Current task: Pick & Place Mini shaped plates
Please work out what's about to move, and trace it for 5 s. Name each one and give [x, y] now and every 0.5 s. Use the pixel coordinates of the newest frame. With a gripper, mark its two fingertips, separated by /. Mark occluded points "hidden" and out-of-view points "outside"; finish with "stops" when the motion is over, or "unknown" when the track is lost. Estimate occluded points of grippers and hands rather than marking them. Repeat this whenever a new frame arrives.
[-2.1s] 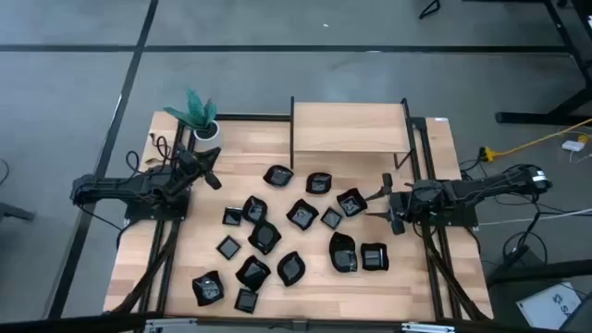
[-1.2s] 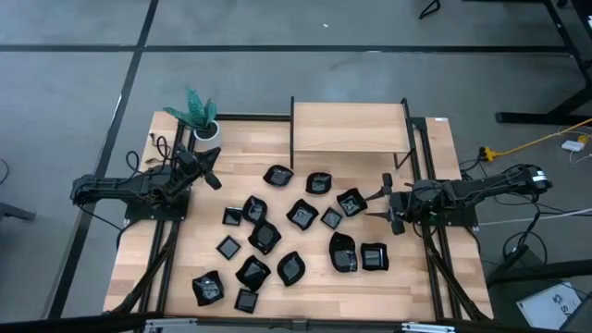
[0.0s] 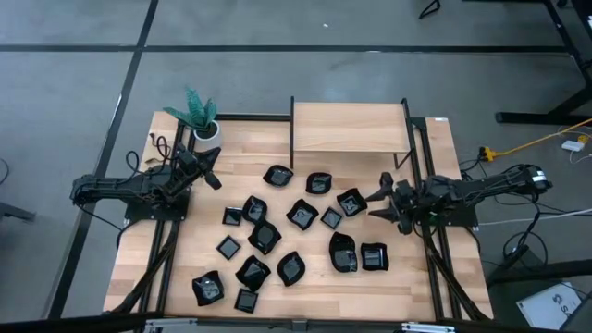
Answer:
robot's right gripper: [369, 213]/[365, 201] [366, 196]/[365, 184] [357, 189]/[359, 175] [350, 188]/[351, 179] [361, 190]/[361, 189] [370, 209]/[370, 208] [386, 217]/[388, 213] [392, 225]/[394, 220] [393, 224]/[395, 219] stops

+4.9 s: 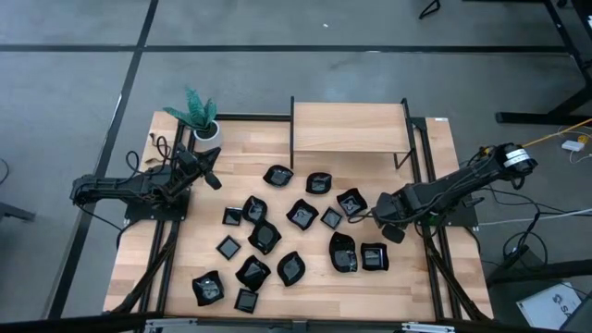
black wavy mini plate: hidden hidden hidden hidden hidden [376, 203] [369, 198] [364, 178] [363, 141] [376, 114] [386, 109]
robot's right gripper: [397, 220]/[399, 215] [393, 222]/[395, 217] [392, 220]/[394, 215] [393, 219]/[393, 218] [388, 222]/[389, 221] [374, 219]/[374, 219] [362, 212]/[363, 212] [360, 189]/[360, 188] [361, 151]/[361, 150] [375, 121]/[375, 120] [382, 109]/[383, 108]

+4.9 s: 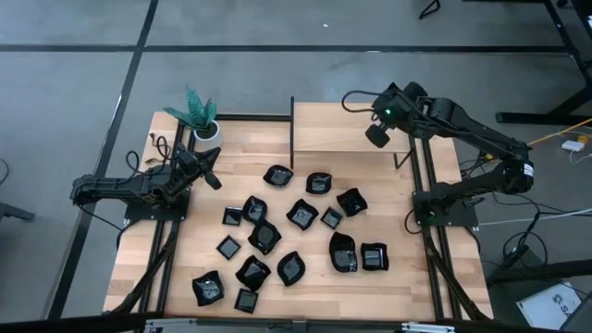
black wavy mini plate: [386, 108] [386, 114] [387, 120] stops
robot's right gripper: [384, 108]/[384, 108] [377, 111]/[377, 111] [384, 123]/[384, 122] [382, 127]/[382, 127] [381, 128]/[381, 128] [380, 133]/[380, 133] [379, 134]/[381, 132] [372, 133]/[374, 129] [365, 132]/[367, 127] [356, 145]/[357, 143] [336, 171]/[336, 171]

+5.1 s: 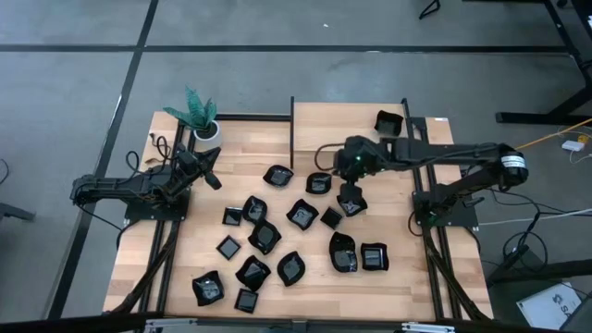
black wavy mini plate: [352, 202] hidden hidden hidden hidden hidden [352, 202] [356, 199] [358, 198] [352, 201] [341, 183]
robot's right gripper: [332, 174]/[332, 173] [338, 181]/[338, 180] [347, 191]/[347, 189] [349, 210]/[349, 205] [357, 219]/[356, 211] [357, 219]/[356, 211] [354, 215]/[353, 208] [353, 211]/[353, 210] [354, 211]/[354, 211] [349, 211]/[349, 211] [338, 192]/[338, 192]

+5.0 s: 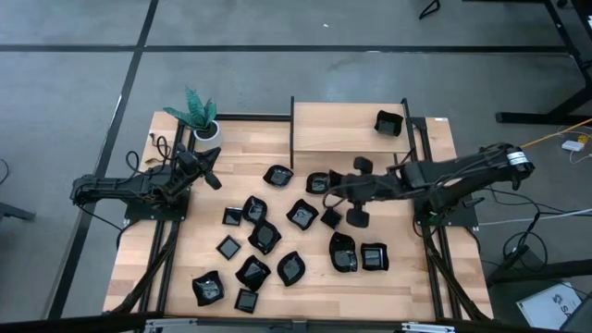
black wavy mini plate: [341, 183] [355, 149] [381, 122] [394, 112] hidden hidden hidden hidden hidden hidden [387, 122]
robot's right gripper: [338, 192]/[338, 192] [349, 158]/[349, 158] [378, 135]/[378, 135] [389, 123]/[389, 122] [390, 121]/[390, 121] [387, 124]/[387, 124] [385, 125]/[385, 125] [382, 127]/[383, 125] [380, 130]/[382, 126] [359, 153]/[361, 149] [347, 177]/[349, 173]

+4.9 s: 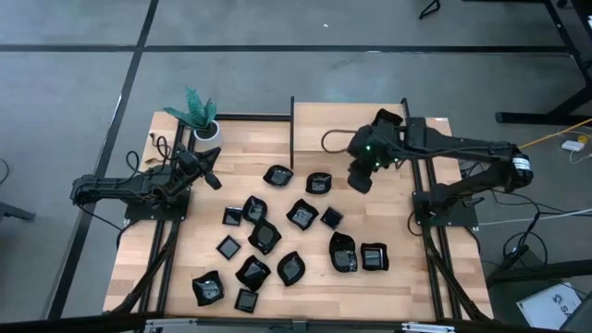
black wavy mini plate: [375, 256] [375, 256] [375, 256] [375, 256] [375, 256] [375, 256] [375, 256] [375, 256] [374, 255] [376, 251] [373, 244]
robot's right gripper: [348, 171]/[350, 167] [346, 198]/[347, 193] [342, 220]/[343, 214] [342, 243]/[343, 238] [353, 267]/[354, 262] [363, 279]/[363, 273] [369, 279]/[370, 274] [370, 277]/[371, 272] [368, 273]/[369, 267] [373, 250]/[373, 245] [371, 249]/[371, 243]

